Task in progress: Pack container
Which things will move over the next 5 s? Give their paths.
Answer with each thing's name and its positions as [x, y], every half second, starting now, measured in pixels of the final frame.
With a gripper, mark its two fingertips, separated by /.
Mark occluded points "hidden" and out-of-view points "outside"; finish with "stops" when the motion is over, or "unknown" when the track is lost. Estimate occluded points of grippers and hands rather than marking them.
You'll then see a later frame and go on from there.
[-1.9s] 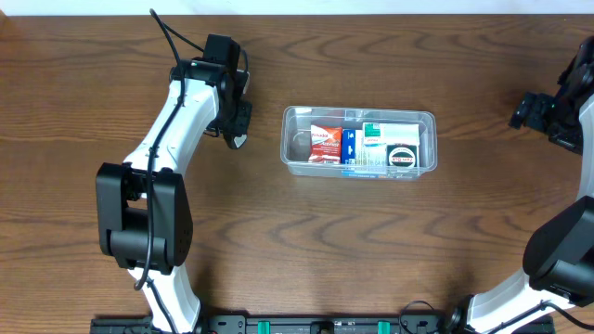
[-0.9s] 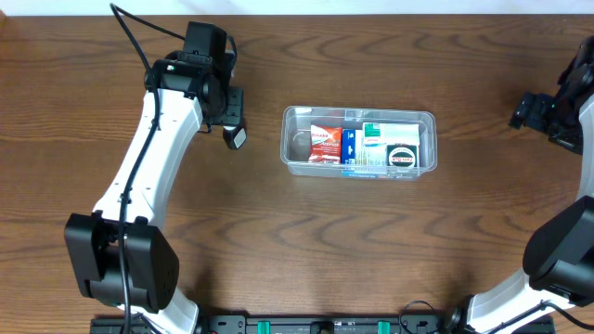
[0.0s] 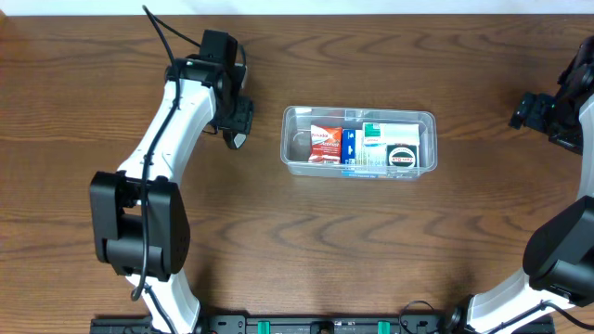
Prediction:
small dark bottle with white cap: [234, 135] [234, 135] [234, 135] [234, 135] [234, 135] [234, 135] [232, 141] [242, 136] [258, 128] [274, 132] [282, 130]
robot's left gripper: [216, 119]/[242, 124] [218, 114]/[242, 119] [218, 112]/[242, 117] [220, 120]/[242, 124] [224, 123]/[240, 126] [223, 124]/[238, 128] [223, 124]/[234, 126] [218, 116]/[230, 118] [256, 113]/[268, 114] [268, 118]/[279, 120] [284, 112]/[296, 113]

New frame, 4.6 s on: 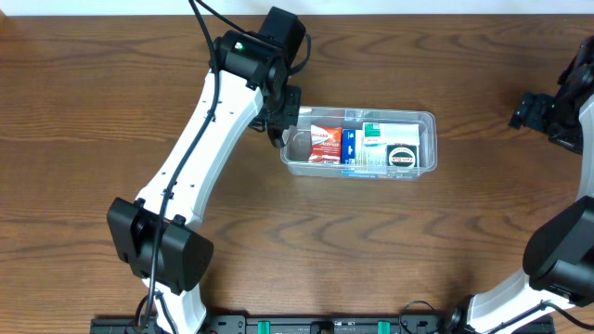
small dark bottle with white cap: [277, 133] [284, 130] [290, 127] [296, 127] [296, 133] [296, 135] [297, 137] [298, 139] [300, 143] [300, 143] hidden
robot's left gripper: [269, 117]/[280, 119] [286, 112]/[298, 113] [290, 107]/[302, 108] [288, 114]/[299, 114] [289, 123]/[300, 124] [289, 123]/[300, 123] [291, 124]/[302, 124] [292, 125]/[303, 125] [287, 125]/[309, 125] [287, 125]/[309, 125] [287, 117]/[297, 118]

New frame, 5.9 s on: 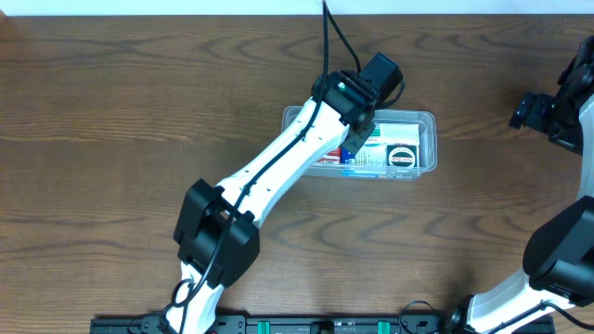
robot's left gripper: [337, 129]/[337, 130] [333, 139]/[333, 140] [331, 141]/[331, 142] [323, 137]/[324, 138] [312, 145]/[312, 146] [307, 145]/[307, 146] [319, 137]/[319, 139] [255, 55]/[279, 63] [147, 46]/[201, 39] stops

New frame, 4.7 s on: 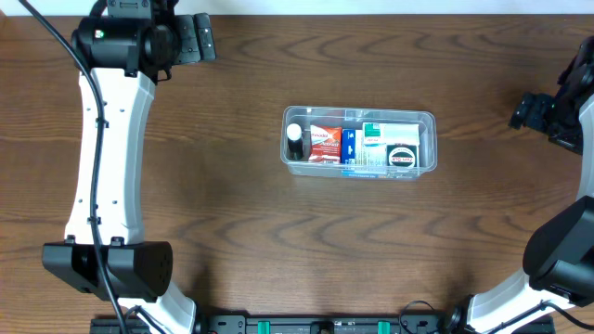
robot's left gripper: [149, 46]/[203, 39] [149, 46]/[203, 39] [149, 46]/[203, 39] [149, 46]/[203, 39] [150, 46]/[203, 39] [150, 46]/[203, 39] [150, 46]/[203, 39] [150, 46]/[203, 39] [150, 46]/[203, 39] [150, 46]/[203, 40] [122, 84]/[184, 77]
robot's right gripper: [518, 125]/[567, 145] [536, 106]/[591, 128] [551, 158]/outside [523, 249]/outside [463, 173]/[524, 173] [445, 176]/[499, 176] [431, 186]/[483, 184] stops

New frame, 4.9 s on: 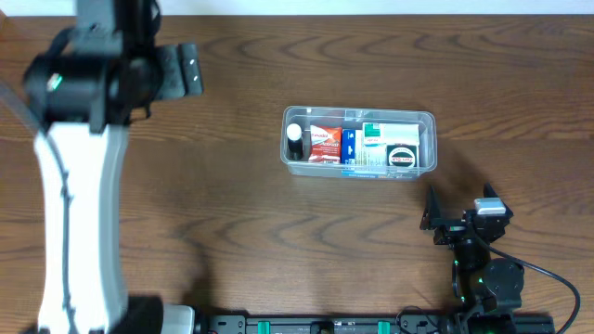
robot's left gripper: [128, 78]/[188, 71] [114, 180]/[177, 172] [143, 198]/[196, 191] [156, 191]/[204, 185] [157, 191]/[206, 186] [156, 191]/[205, 187] stops

